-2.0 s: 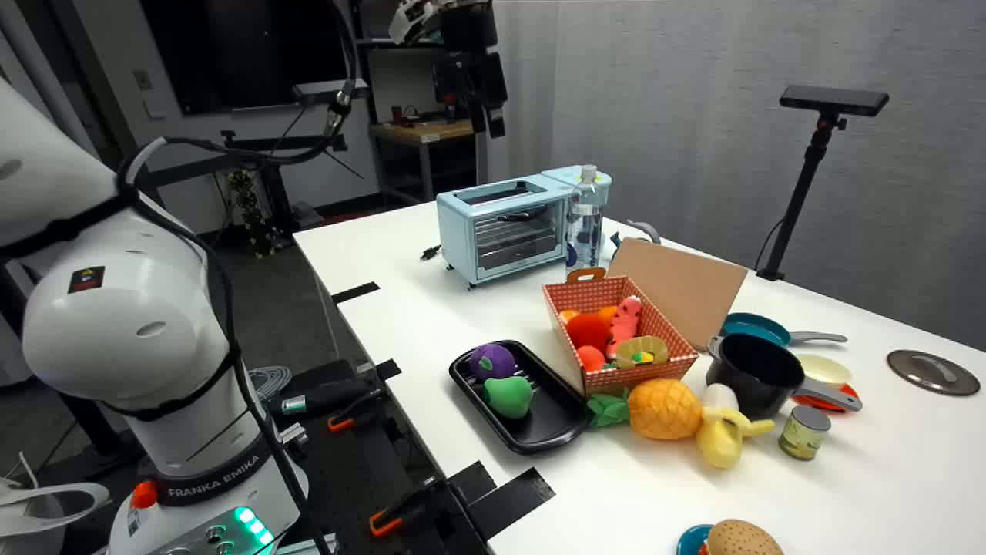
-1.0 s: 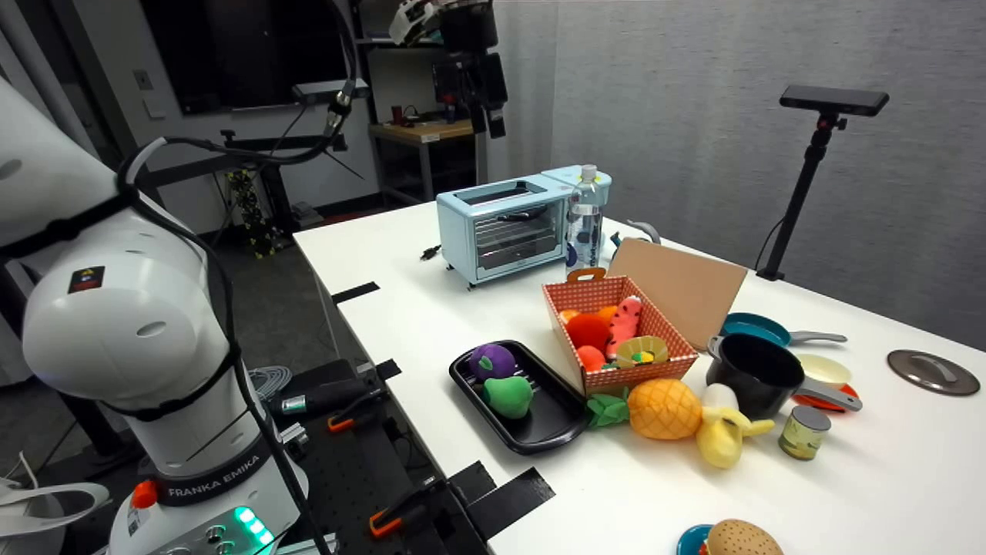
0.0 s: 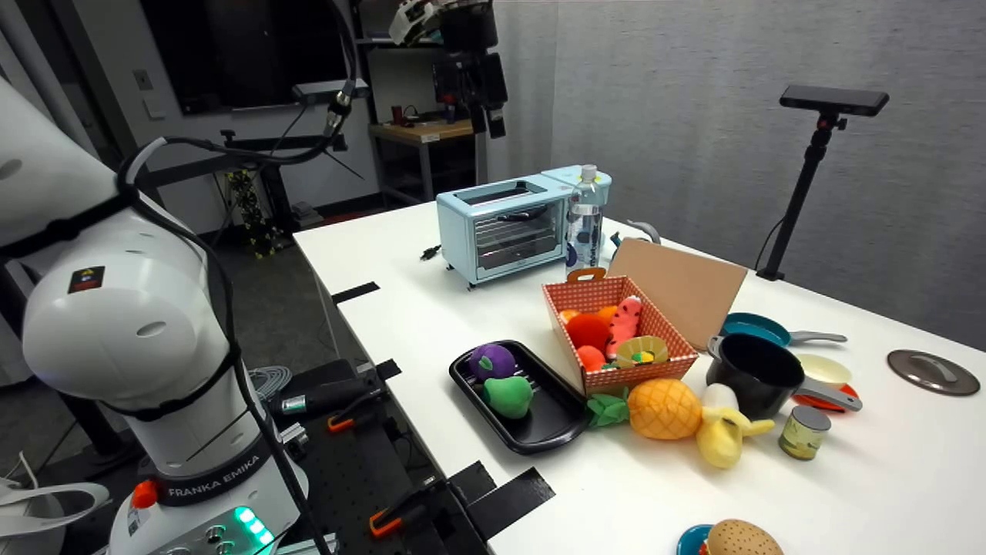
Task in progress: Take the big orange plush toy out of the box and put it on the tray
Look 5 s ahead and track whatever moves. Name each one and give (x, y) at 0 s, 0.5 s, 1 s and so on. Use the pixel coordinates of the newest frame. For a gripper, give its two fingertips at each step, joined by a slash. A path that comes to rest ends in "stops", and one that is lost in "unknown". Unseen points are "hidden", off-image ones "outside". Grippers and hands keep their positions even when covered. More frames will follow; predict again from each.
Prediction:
gripper: (500, 135)/(483, 132) (500, 135)/(483, 132) (500, 135)/(483, 132) (500, 135)/(483, 132) (498, 142)/(480, 138) (499, 162)/(482, 156) (520, 184)/(504, 177) (538, 215)/(522, 206) (549, 243)/(535, 232) (576, 257)/(564, 244) (594, 281)/(582, 267)

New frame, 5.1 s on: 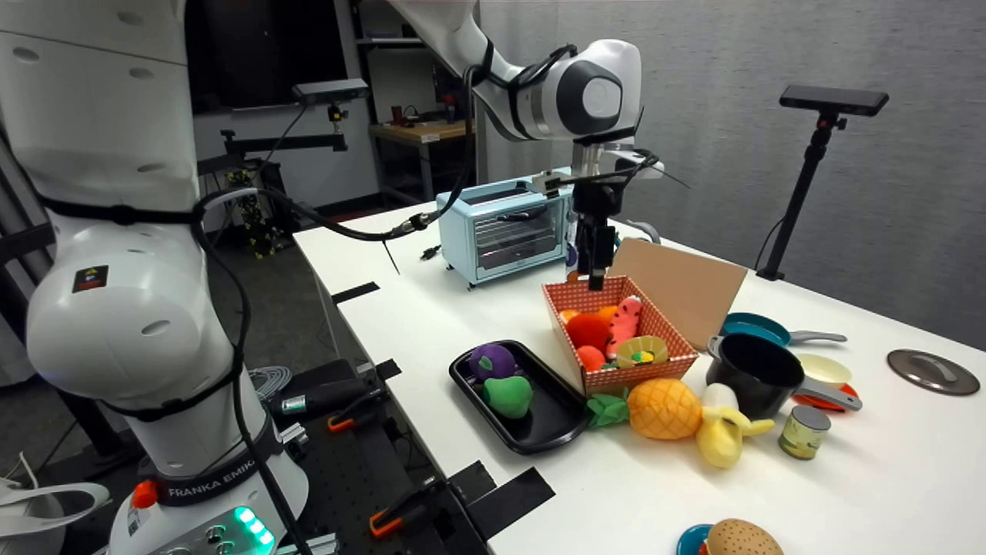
big red-orange plush toy: (587, 331) (586, 331) (576, 328) (571, 325) (568, 324) (566, 324) (563, 319) (564, 283) (563, 222) (534, 184) (495, 154)
red checkered box: (616, 333) (615, 333) (599, 333) (593, 329) (592, 328) stops
pink watermelon slice plush: (624, 325) (623, 325) (606, 322) (598, 319) (596, 318) stops
yellow round toy: (642, 353) (642, 353) (633, 347) (628, 342) (626, 341) (625, 341) (623, 339) stops
small red plush fruit: (589, 359) (588, 359) (579, 358) (574, 353) (572, 351) (572, 351) (571, 350) stops
small orange plush fruit: (569, 321) (568, 320) (556, 318) (552, 317) stops
small orange plush fruit: (609, 316) (607, 316) (587, 311) (582, 309) stops
gripper: (596, 289)/(584, 274) (588, 317)/(575, 302) (557, 329)/(543, 316) (550, 326)/(536, 314) (562, 320)/(548, 308) (566, 334)/(552, 322) (560, 336)/(552, 329) (561, 305)/(557, 303) (563, 239)/(563, 239) (547, 204)/(547, 204) (495, 179)/(491, 178)

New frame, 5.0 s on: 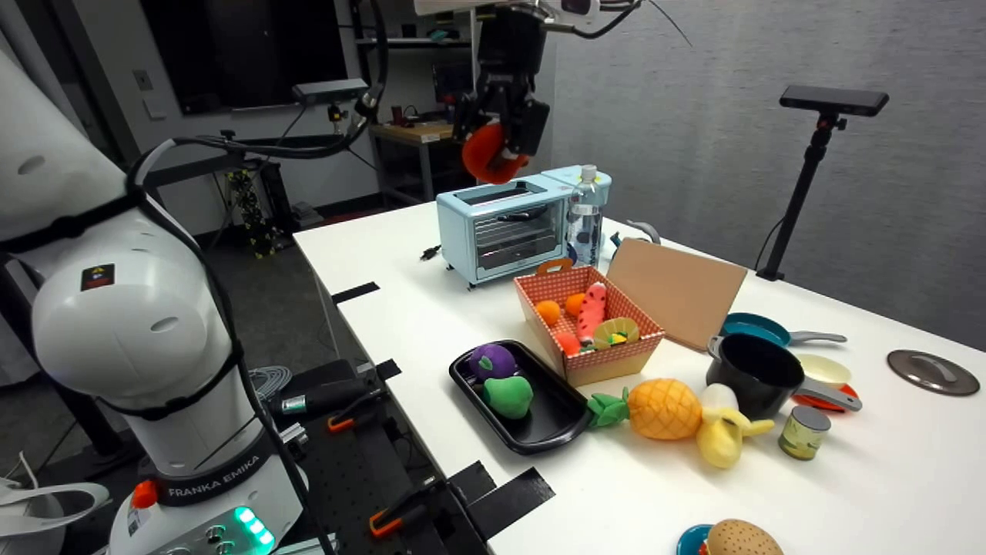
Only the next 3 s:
big red-orange plush toy: (495, 154) (463, 201) (389, 336) (259, 413) hidden hidden hidden
gripper: (495, 179)/(491, 178) (473, 174)/(438, 165) (471, 192)/(417, 180) (457, 198)/(403, 188) stops

